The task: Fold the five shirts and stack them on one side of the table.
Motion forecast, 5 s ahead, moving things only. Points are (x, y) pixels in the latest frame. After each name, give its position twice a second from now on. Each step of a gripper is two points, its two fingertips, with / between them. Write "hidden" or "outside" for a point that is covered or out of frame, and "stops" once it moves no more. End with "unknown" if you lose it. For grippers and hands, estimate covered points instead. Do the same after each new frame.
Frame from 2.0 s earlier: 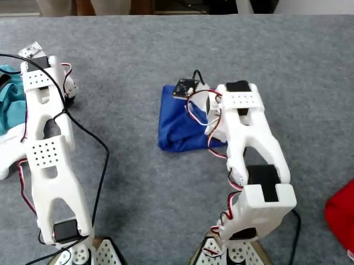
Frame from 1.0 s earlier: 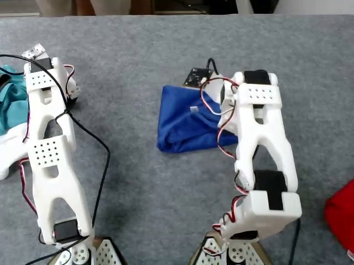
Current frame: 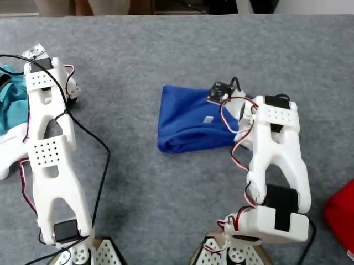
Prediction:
left gripper: (66, 108)/(70, 106) (66, 108)/(70, 106) (66, 108)/(70, 106) (66, 108)/(70, 106) (66, 108)/(70, 106) (66, 108)/(70, 106) (70, 106)/(74, 104) (98, 89)/(104, 88) (159, 88)/(170, 88) (161, 96)/(168, 94) (156, 94)/(161, 93)
right gripper: (243, 139)/(246, 141) (227, 132)/(230, 134) (210, 125)/(213, 126) (190, 133)/(193, 135) (200, 140)/(203, 141) (216, 125)/(219, 125) (229, 112)/(233, 111) (249, 100)/(256, 100) (254, 97)/(267, 98) (250, 96)/(264, 96) (248, 95)/(259, 94)

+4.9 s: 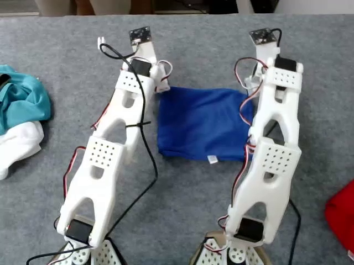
left gripper: (154, 94)/(158, 93) (163, 92)/(173, 90) (156, 97)/(160, 96) (155, 96)/(159, 95) (152, 98)/(156, 97) (150, 99)/(154, 98) (149, 99)/(153, 98) (149, 99)/(153, 98) (154, 96)/(161, 94) (154, 93)/(162, 92) (147, 93)/(151, 91)
right gripper: (247, 94)/(259, 94) (251, 96)/(259, 96) (250, 100)/(258, 99) (253, 96)/(260, 96) (243, 98)/(249, 97) (232, 100)/(237, 99) (234, 100)/(239, 99) (239, 100)/(243, 99) stops

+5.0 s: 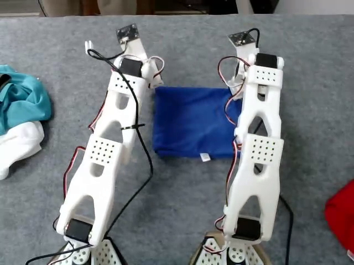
left gripper: (147, 93)/(151, 91) (147, 97)/(151, 95) (144, 95)/(148, 94) (146, 91)/(153, 89) (154, 98)/(158, 97) (151, 97)/(154, 96) (145, 95)/(149, 94) (142, 94)/(145, 93) (142, 94)/(145, 93) (135, 92)/(138, 91) (130, 91)/(134, 90)
right gripper: (240, 100)/(244, 99) (240, 100)/(244, 99) (240, 100)/(244, 99) (240, 100)/(244, 99) (239, 99)/(243, 98) (239, 91)/(243, 90) (244, 82)/(248, 81) (256, 78)/(261, 77) (260, 108)/(265, 107) (247, 147)/(253, 146) (237, 148)/(244, 151)

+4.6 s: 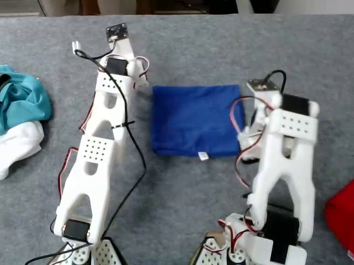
blue shirt: (198, 120) (198, 120) (198, 120) (198, 120) (198, 120) (198, 120) (199, 115) (203, 108) (217, 100) (259, 105) (318, 136)
red shirt: (348, 216) (348, 216) (348, 216) (348, 216) (348, 216) (348, 216) (347, 203) (346, 190) stops
gray felt mat: (177, 142) (177, 142) (177, 142) (177, 142) (177, 142) (177, 142) (177, 137) (178, 131) stops
left gripper: (133, 92)/(137, 91) (130, 91)/(133, 90) (126, 91)/(130, 90) stops
right gripper: (243, 155)/(249, 154) (236, 146)/(243, 150) (228, 137)/(237, 145) (223, 127)/(233, 144) (221, 118)/(231, 145) (220, 118)/(229, 149) (223, 121)/(229, 140) (229, 120)/(232, 125) (243, 105)/(245, 110) (279, 108)/(281, 113) (331, 142)/(332, 147)

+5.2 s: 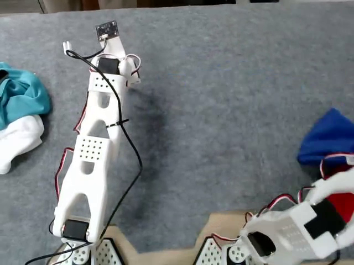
blue shirt: (342, 148) (348, 167) (352, 179) (351, 181) stops
left gripper: (126, 91)/(129, 90) (127, 92)/(131, 91) (128, 93)/(132, 92) (128, 93)/(132, 92) (115, 91)/(119, 90) (94, 87)/(98, 86) (49, 95)/(54, 93) (13, 123)/(21, 115) (1, 134)/(8, 126) (11, 124)/(16, 118) (20, 114)/(25, 110)
right gripper: (352, 156)/(352, 160) outside outside outside outside (259, 91)/(264, 93) (254, 87)/(259, 88) (228, 102)/(232, 102) (233, 120)/(237, 121) (237, 122)/(241, 123) (241, 124)/(244, 125)

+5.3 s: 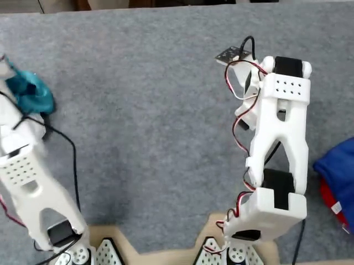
teal shirt: (22, 92) (28, 92) (32, 92) (34, 94) (48, 93) (71, 89) (94, 86) (119, 94) (143, 104) (144, 116) (144, 116)
white shirt: (15, 140) (14, 138) (14, 137) (14, 137) (18, 133) (24, 126) (30, 119) (42, 120) (52, 120) stops
left gripper: (26, 108)/(30, 105) (43, 91)/(51, 87) (52, 81)/(64, 76) (41, 94)/(52, 87) (62, 95)/(71, 89) (104, 88)/(111, 85) (147, 82)/(150, 82) (169, 92)/(176, 94) (188, 102)/(201, 105) (95, 71)/(113, 66) (87, 81)/(103, 70)
right gripper: (243, 125)/(247, 126) (233, 110)/(237, 111) (217, 102)/(221, 101) (190, 107)/(193, 105) (187, 104)/(191, 102) (201, 97)/(205, 96) (215, 89)/(219, 89) (235, 87)/(240, 87) (256, 84)/(260, 84) (256, 83)/(260, 83) (252, 83)/(257, 83)

